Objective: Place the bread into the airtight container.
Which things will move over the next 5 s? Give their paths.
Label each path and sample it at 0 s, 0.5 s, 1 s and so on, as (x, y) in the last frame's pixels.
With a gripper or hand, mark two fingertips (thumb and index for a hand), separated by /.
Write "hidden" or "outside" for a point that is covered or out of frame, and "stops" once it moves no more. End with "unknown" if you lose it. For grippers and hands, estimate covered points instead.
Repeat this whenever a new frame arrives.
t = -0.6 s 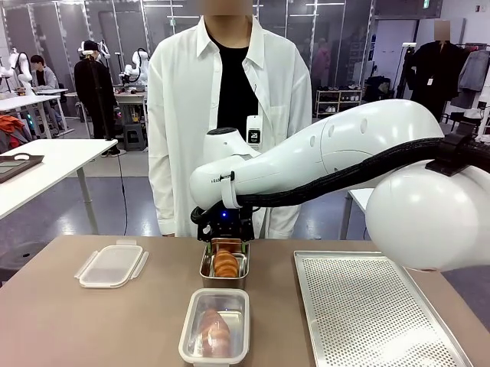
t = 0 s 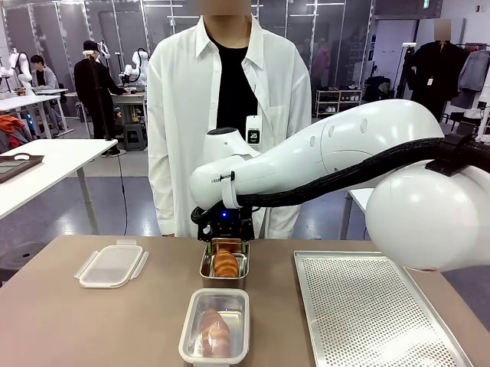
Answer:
translucent plastic lid: (112, 265) (112, 265) (112, 265) (108, 267) (145, 248) (213, 223) (219, 240) (225, 258) stops
human hand on the left: (177, 248)/(171, 255) (168, 242)/(163, 247) (160, 237)/(154, 240) (147, 248)/(138, 251) (158, 238)/(150, 244) (187, 213)/(183, 223) (197, 232)/(191, 243) (207, 251)/(198, 262) (223, 267)/(219, 278) (211, 246)/(210, 256) (178, 230)/(175, 235)
human hand on the right: outside outside outside (218, 228)/(218, 238) (217, 215)/(216, 227) (241, 219)/(242, 232) (243, 235)/(248, 249) (245, 251)/(253, 267) (232, 242)/(235, 254) (246, 213)/(250, 226) outside
robot's right gripper: (242, 251)/(212, 251) (242, 248)/(211, 248) (267, 218)/(234, 220) (334, 169)/(301, 174) (419, 84)/(378, 91) outside/(459, 114) stops

